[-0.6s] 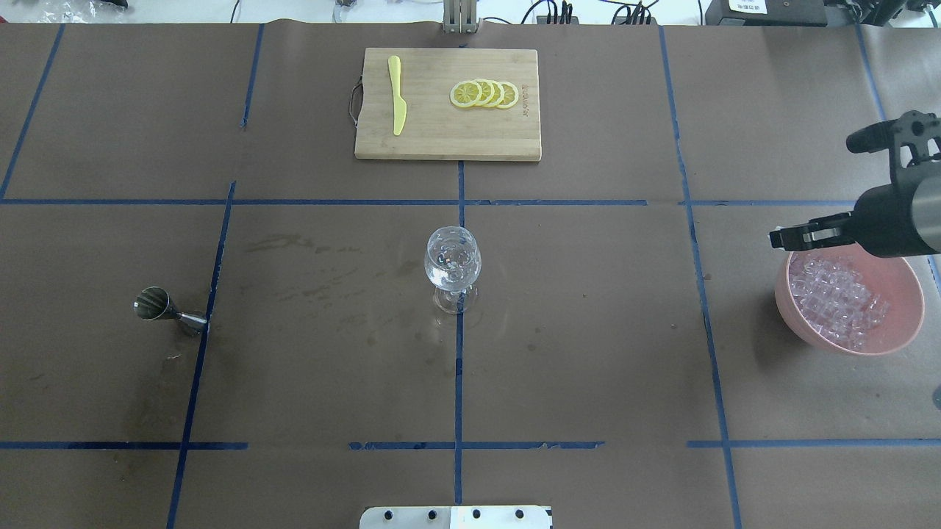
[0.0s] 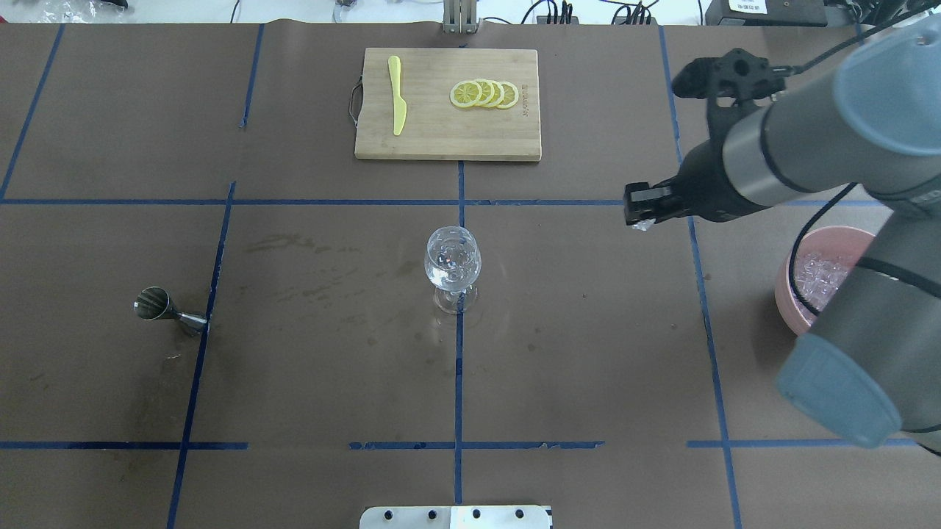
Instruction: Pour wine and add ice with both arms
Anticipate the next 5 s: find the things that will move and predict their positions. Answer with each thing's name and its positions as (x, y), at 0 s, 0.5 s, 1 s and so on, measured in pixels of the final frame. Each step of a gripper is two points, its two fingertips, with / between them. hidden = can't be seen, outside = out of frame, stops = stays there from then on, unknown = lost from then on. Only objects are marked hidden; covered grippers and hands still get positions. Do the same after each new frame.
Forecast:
clear ice cube: (643, 223) hidden hidden hidden hidden (453, 266) stops
robot's right gripper: (626, 219)/(648, 217) (491, 228)/(515, 228) (444, 247)/(468, 246) (439, 246)/(463, 246) (418, 246)/(484, 244) (425, 244)/(496, 242) (542, 204)/(610, 195) (712, 166)/(774, 143) (845, 151)/(900, 125) outside outside

